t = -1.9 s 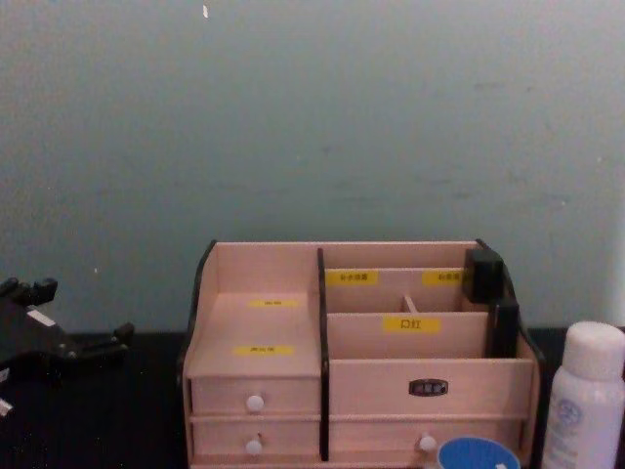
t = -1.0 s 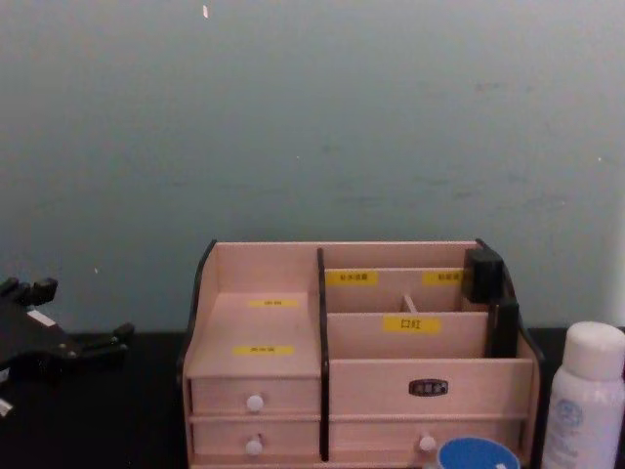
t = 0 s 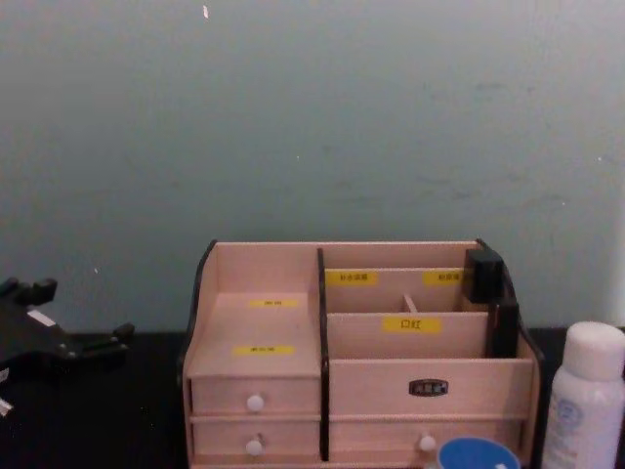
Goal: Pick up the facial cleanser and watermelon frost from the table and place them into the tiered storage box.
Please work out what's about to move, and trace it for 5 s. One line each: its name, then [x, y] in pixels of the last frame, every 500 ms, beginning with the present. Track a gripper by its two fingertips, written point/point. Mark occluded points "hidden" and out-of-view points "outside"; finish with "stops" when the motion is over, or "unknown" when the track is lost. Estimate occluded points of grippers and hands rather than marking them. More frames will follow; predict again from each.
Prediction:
white spray bottle: [583, 428] [583, 428] [583, 428] [583, 428] [583, 428] [583, 428] [583, 428] [583, 428] [583, 428] [588, 401] [584, 318]
robot's right gripper: [608, 339]/outside outside outside outside [605, 464]/outside [568, 454]/[622, 405] [547, 446]/[601, 400] [549, 444]/[599, 401] [558, 435]/[590, 408] [563, 410]/[595, 386] [557, 318]/[588, 297]

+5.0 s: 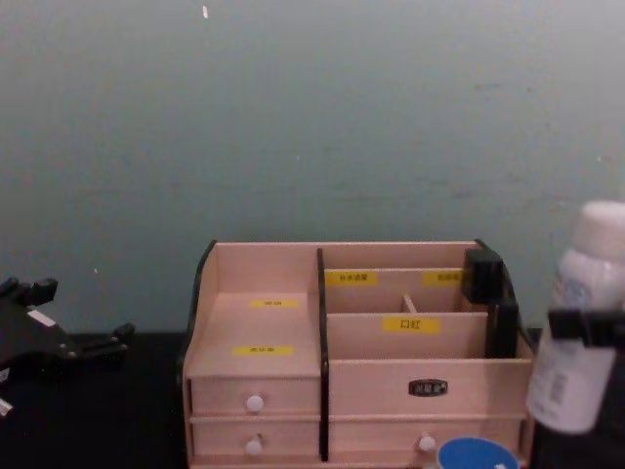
white spray bottle: [584, 318] [513, 243] [448, 209] [413, 215] [398, 216] [392, 222] [389, 238] [388, 262] [386, 278] [383, 282] [380, 286]
robot's right gripper: [557, 318]/[588, 297] [483, 245]/[514, 228] [424, 212]/[455, 199] [390, 218]/[421, 206] [376, 220]/[407, 208] [368, 221]/[399, 210] [366, 239]/[397, 227] [364, 267]/[395, 254] [365, 284]/[396, 269] [364, 286]/[397, 269] [356, 289]/[408, 264]

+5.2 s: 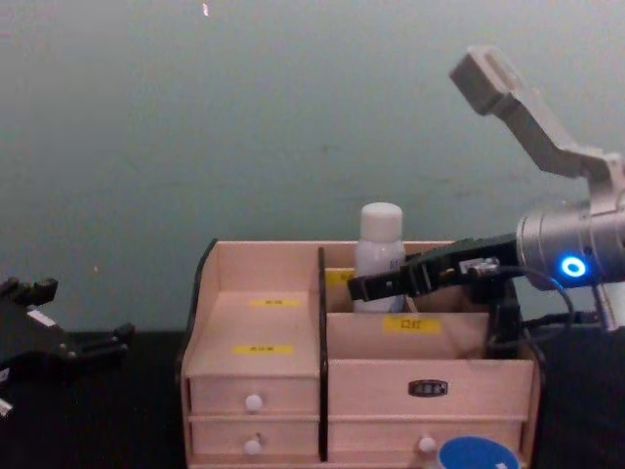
clear jar with blue lid: [475, 467] [475, 467] [475, 467] [475, 467] [475, 467] [475, 467] [475, 467] [475, 467] [472, 467] [472, 467] [438, 416]
robot's right gripper: [356, 289]/[408, 264] [368, 259]/[422, 235] [439, 302]/[489, 269] [494, 417]/[538, 365] outside/[538, 433] outside/[517, 439] outside/[495, 435] outside/[492, 439] outside/[485, 447] outside/[485, 447] [455, 448]/[484, 405]

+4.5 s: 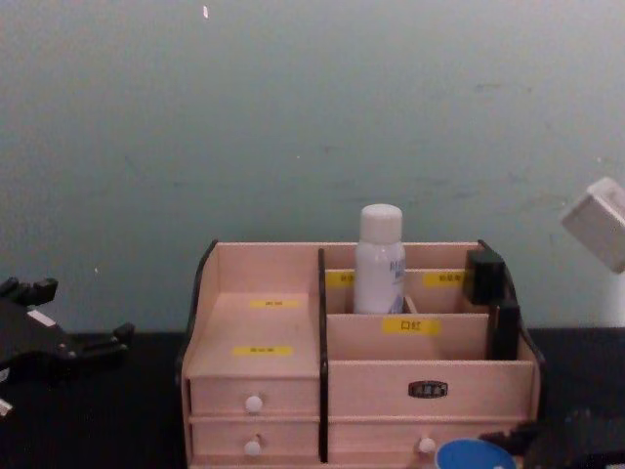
clear jar with blue lid: [472, 467] [438, 416] [405, 362] [371, 309] [323, 273] [289, 266] [279, 284] [278, 293] [278, 296] stops
robot's right gripper: outside/[485, 447] [455, 448]/[484, 405] [403, 347]/[434, 311] [349, 292]/[382, 264] [295, 253]/[332, 230] [267, 249]/[306, 230] [257, 268]/[296, 249] [256, 280]/[294, 261] [255, 283]/[296, 262] [250, 286]/[303, 258] [252, 269]/[307, 243]

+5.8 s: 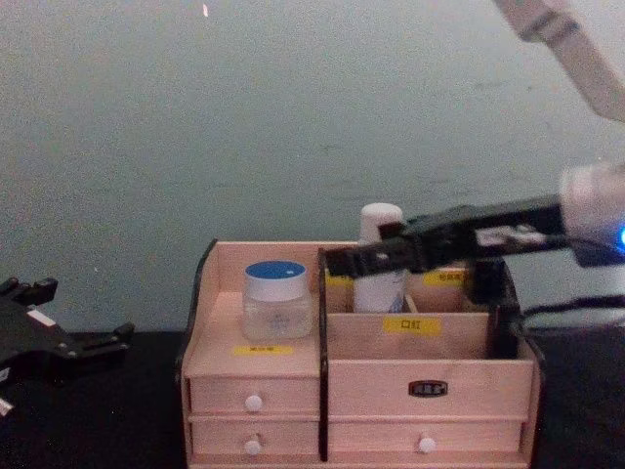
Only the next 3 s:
robot's right gripper: [334, 263]/[386, 235] [449, 290]/[502, 255] [538, 241]/[608, 217] [558, 292]/outside [547, 326]/[622, 304] stops

